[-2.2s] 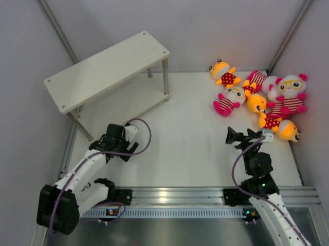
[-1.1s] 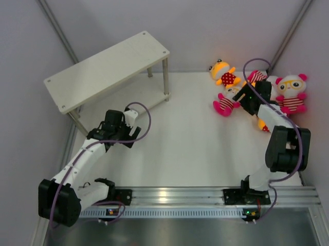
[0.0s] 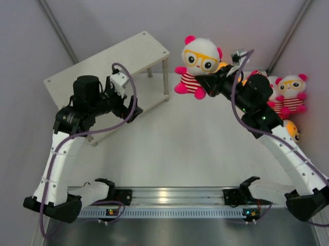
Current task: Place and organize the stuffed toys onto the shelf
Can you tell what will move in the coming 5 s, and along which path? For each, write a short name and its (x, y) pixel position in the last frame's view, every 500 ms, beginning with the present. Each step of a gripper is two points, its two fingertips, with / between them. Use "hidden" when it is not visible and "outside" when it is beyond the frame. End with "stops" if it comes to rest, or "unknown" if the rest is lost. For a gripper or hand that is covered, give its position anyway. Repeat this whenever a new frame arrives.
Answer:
pink striped panda plush with yellow glasses: (198, 67) (165, 72) (149, 78) (143, 80) (136, 84) (102, 69) (72, 64) (71, 70) (70, 75) stops
robot's left gripper: (128, 97)/(142, 110) (119, 86)/(130, 109) (128, 93)/(134, 116) (133, 100)/(136, 111) (127, 93)/(127, 93) (94, 53)/(94, 53) (66, 69)/(66, 69) (77, 88)/(77, 88) (75, 92)/(75, 92) (64, 77)/(84, 94) (71, 69)/(94, 82)
robot's right gripper: (196, 76)/(197, 76) (165, 82)/(166, 82) (150, 87)/(151, 87) (145, 89)/(146, 89) (140, 87)/(151, 86) (189, 75)/(203, 75) (192, 90)/(207, 89) (206, 90)/(223, 89) (203, 92)/(219, 91) (200, 93)/(218, 92) (265, 88)/(280, 97)

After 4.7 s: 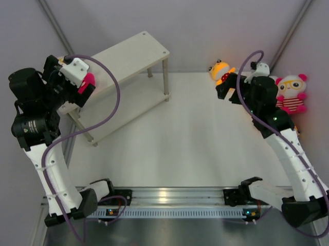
pink striped panda plush with yellow glasses: (291, 93) (291, 93) (291, 93) (292, 91) (295, 90) (299, 88) (247, 81) (197, 87) (189, 89) (185, 89) (188, 88)
robot's left gripper: (66, 69)/(89, 86) (71, 71)/(95, 84) (70, 69)/(94, 82) (68, 69)/(93, 82) (68, 69)/(93, 83) (76, 74)/(98, 88) (94, 76)/(112, 91) (174, 103)/(180, 124) (183, 99)/(190, 120) (182, 98)/(188, 113) (187, 104)/(190, 113)
robot's right gripper: (218, 86)/(237, 90) (280, 88)/(297, 98) (300, 113)/(309, 121) (295, 101)/(306, 112) (301, 103)/(301, 104) (304, 86)/(305, 87) (243, 75)/(243, 75) (207, 89)/(207, 89) (196, 91)/(196, 91) (196, 90)/(197, 91) (199, 89)/(199, 89)

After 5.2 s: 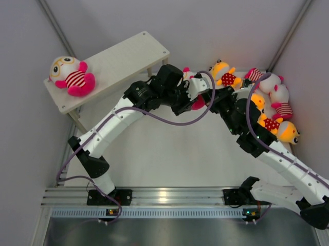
pink striped panda plush with yellow glasses: (72, 76) (72, 76) (72, 76) (72, 76) (72, 76) (72, 76) (68, 77) (65, 79) (61, 80) stops
pink striped panda plush with yellow glasses: (189, 88) (185, 73) (176, 50) (150, 26) (94, 34) (104, 51) (97, 54) (90, 57) (85, 58) (87, 60) (88, 61)
robot's left gripper: (189, 106)/(191, 110) (186, 96)/(186, 96) (177, 71)/(177, 71) (139, 47)/(139, 48) (95, 56)/(95, 56) (102, 67)/(102, 67) (93, 73)/(93, 73) (89, 76)/(89, 76) (85, 77)/(85, 77) (85, 77)/(86, 79) (84, 65)/(94, 82)
robot's right gripper: (200, 89)/(200, 89) (204, 86)/(206, 88) (211, 87)/(214, 89) (219, 88)/(221, 90) (214, 93)/(217, 94) (216, 96)/(219, 97) (217, 96)/(219, 97) (218, 96)/(220, 97) (218, 97)/(221, 98) (218, 97)/(221, 98) (212, 96)/(222, 101)

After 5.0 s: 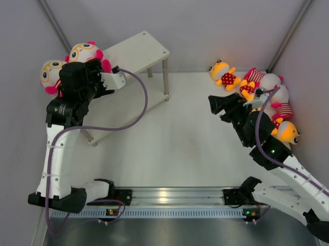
pink striped panda plush with yellow glasses: (281, 102) (281, 102) (281, 103) (281, 102) (284, 72) (235, 37) (138, 59) (130, 61) (126, 64) (136, 61) (146, 47)
robot's left gripper: (85, 65)/(94, 82) (85, 53)/(109, 71) (93, 65)/(115, 81) (94, 60)/(116, 75) (97, 60)/(116, 75) (102, 68)/(120, 88) (108, 82)/(122, 103) (113, 84)/(122, 103) (118, 92)/(121, 98) (117, 81)/(117, 81) (120, 56)/(120, 56)
robot's right gripper: (210, 96)/(223, 101) (269, 87)/(283, 99) (276, 108)/(291, 114) (277, 109)/(287, 111) (286, 88)/(287, 88) (223, 39)/(224, 39) (134, 79)/(134, 79) (134, 80)/(134, 80) (132, 83)/(131, 83) (133, 82)/(136, 83) (174, 72)/(185, 70)

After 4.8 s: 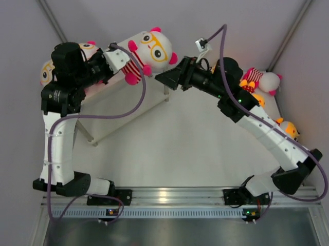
pink striped panda plush with yellow glasses: (149, 54) (142, 38) (132, 40) (123, 41) (117, 44) (118, 47) stops
pink striped panda plush: (263, 81) (263, 81) (263, 81) (263, 81) (263, 81) (263, 81) (263, 81) (264, 79) (267, 68) (271, 56) (270, 45)
robot's left gripper: (120, 61)/(120, 62) (122, 53)/(122, 53) (118, 55)/(119, 55) (116, 58)/(116, 58) (114, 61)/(116, 61) (115, 60)/(121, 61) (106, 52)/(129, 60) (82, 53)/(108, 65) (83, 53)/(105, 68) (83, 51)/(104, 66) (88, 52)/(110, 66)
robot's right gripper: (155, 76)/(164, 75) (175, 77)/(188, 75) (177, 82)/(190, 80) (182, 83)/(195, 82) (183, 85)/(196, 84) (183, 85)/(197, 84) (220, 75)/(237, 79) (267, 74)/(280, 81) (262, 81)/(275, 87) (269, 79)/(270, 79) (279, 49)/(280, 50)

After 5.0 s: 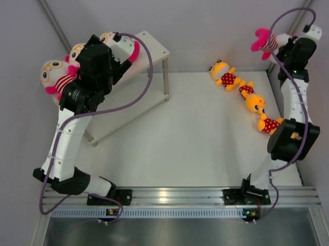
pink striped panda plush: (274, 45) (204, 46) (169, 63) (167, 63) (160, 80) (153, 97) (155, 104) (161, 107) (171, 101) (186, 83) (161, 30)
robot's left gripper: (88, 52)/(110, 66) (132, 72)/(149, 91) (156, 82)/(166, 100) (155, 83)/(163, 99) (158, 86)/(158, 86) (145, 100)/(145, 100) (146, 108)/(146, 108) (145, 109)/(145, 109) (145, 109)/(145, 109) (135, 91)/(142, 113) (113, 103)/(123, 122)
robot's right gripper: (280, 49)/(280, 49) (213, 49)/(213, 49) (180, 65)/(180, 65) (178, 64)/(179, 64) (176, 68)/(177, 67) (187, 100)/(202, 83) (170, 122)/(179, 103) (160, 111)/(166, 95) (159, 105)/(159, 104) (189, 66)/(189, 65) (166, 18)/(166, 17)

